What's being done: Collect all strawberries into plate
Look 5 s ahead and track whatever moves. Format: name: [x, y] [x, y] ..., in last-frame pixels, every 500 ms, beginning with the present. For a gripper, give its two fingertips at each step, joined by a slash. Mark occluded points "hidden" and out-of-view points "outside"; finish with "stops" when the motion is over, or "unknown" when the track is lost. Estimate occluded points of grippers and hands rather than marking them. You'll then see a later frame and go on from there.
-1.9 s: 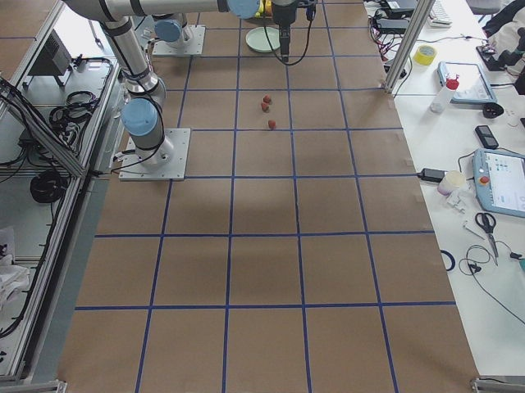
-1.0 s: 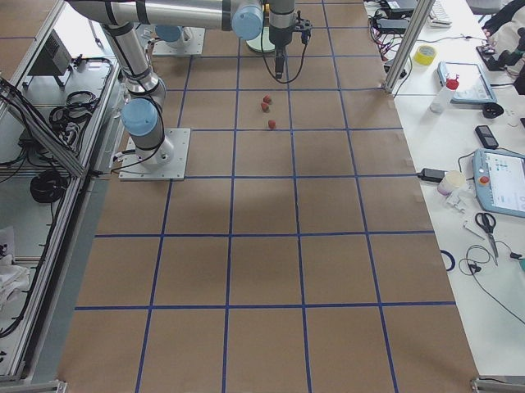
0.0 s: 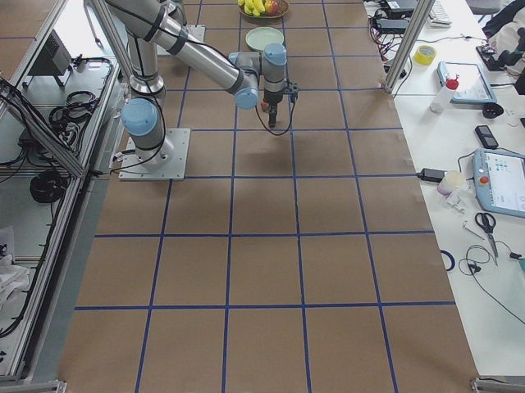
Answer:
red strawberry: [272, 124] hidden hidden hidden hidden hidden [269, 79] hidden hidden hidden hidden
robot's right gripper: [272, 111]/[271, 126] [273, 116]/[272, 131] [272, 119]/[272, 130] [274, 122]/[274, 127] [282, 104]/[281, 109] [277, 79]/[275, 85] [273, 77]/[270, 82] [274, 72]/[268, 84] [275, 80]/[270, 92] [270, 90]/[265, 102] [271, 91]/[266, 102]

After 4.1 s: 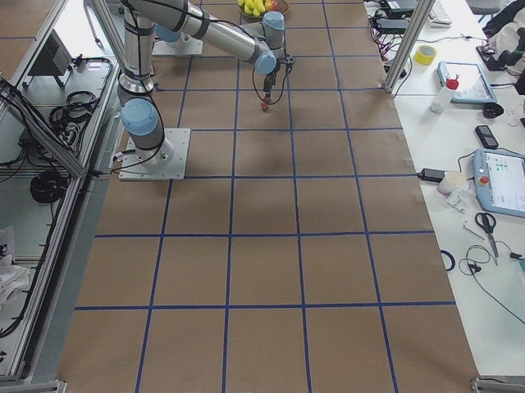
red strawberry: [267, 99] [267, 99] [267, 99] [267, 99] [267, 96] [266, 87] [265, 77] [264, 71] [264, 72] [264, 72] hidden
robot's right gripper: [272, 85]/[267, 96] [270, 91]/[265, 102] [270, 91]/[266, 103] [268, 96]/[265, 103] [269, 95]/[268, 100] [273, 79]/[270, 83] [268, 69]/[265, 73] [267, 69]/[263, 73] [270, 64]/[261, 73] [271, 62]/[262, 73] [268, 80]/[263, 90]

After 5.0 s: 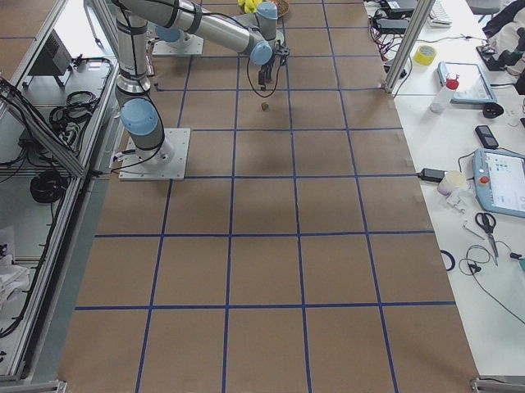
red strawberry: [264, 106] [264, 106] [264, 106] hidden hidden hidden hidden hidden [267, 66] stops
robot's right gripper: [268, 80]/[263, 90] [265, 97]/[261, 107] [264, 104]/[261, 110] [266, 103]/[265, 107] [273, 85]/[270, 89] [274, 67]/[271, 71] [275, 59]/[271, 63] [269, 62]/[264, 66] [270, 59]/[260, 67] [272, 53]/[261, 63] [279, 56]/[272, 68]

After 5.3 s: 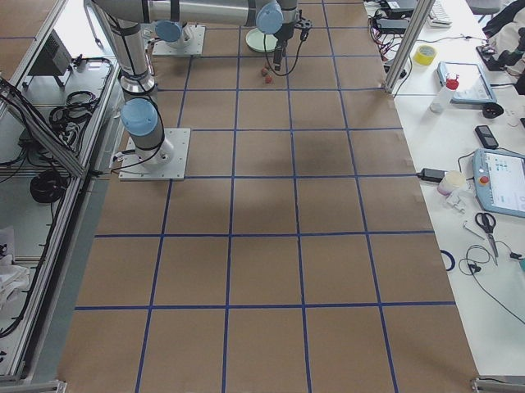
red strawberry: [267, 66] [267, 66] [267, 66] [267, 66] [267, 66] [267, 66] [267, 66] [271, 57] [274, 51] hidden hidden
robot's left gripper: outside/[262, 6] [257, 9]/[263, 20] [260, 26]/[269, 36] [263, 39]/[274, 48] [261, 51]/[274, 59] [262, 58]/[274, 66] [262, 62]/[272, 69] [266, 64]/[270, 67] [272, 45]/[276, 49] [269, 29]/[271, 33] [267, 28]/[269, 33]
robot's right gripper: [282, 57]/[277, 70] [279, 39]/[276, 53] [277, 33]/[278, 47] [286, 40]/[288, 55] [285, 39]/[287, 55] [282, 39]/[285, 55] [290, 42]/[290, 59] [287, 34]/[289, 49] [293, 38]/[294, 55] [286, 41]/[286, 57] [282, 41]/[282, 57]

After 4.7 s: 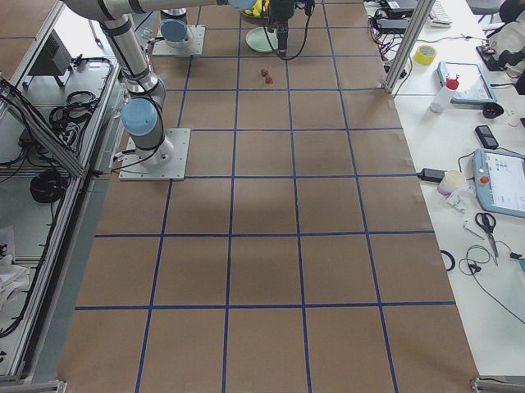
robot's left gripper: [268, 28]/[270, 33] [267, 29]/[269, 33] [267, 23]/[272, 35] [267, 32]/[274, 43] [265, 44]/[274, 55] [261, 54]/[270, 64] [258, 59]/[267, 69] [257, 62]/[266, 71] [257, 64]/[266, 74] [261, 69]/[265, 73] [272, 51]/[276, 55]

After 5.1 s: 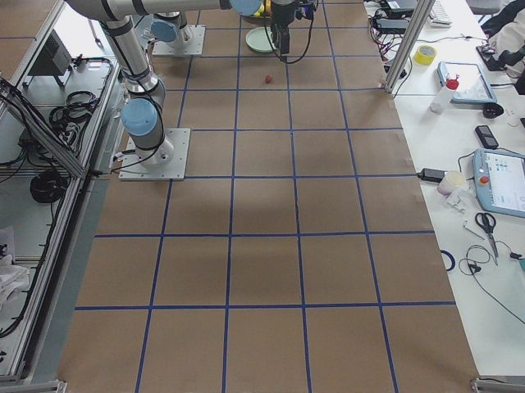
robot's left gripper: [273, 43]/[277, 47] [269, 24]/[271, 29] [266, 19]/[270, 28] [268, 22]/[275, 32] [273, 35]/[283, 43] [271, 55]/[282, 62] [266, 69]/[277, 76] [266, 76]/[272, 80] [269, 74]/[272, 77] [278, 58]/[282, 60] [278, 30]/[280, 33]

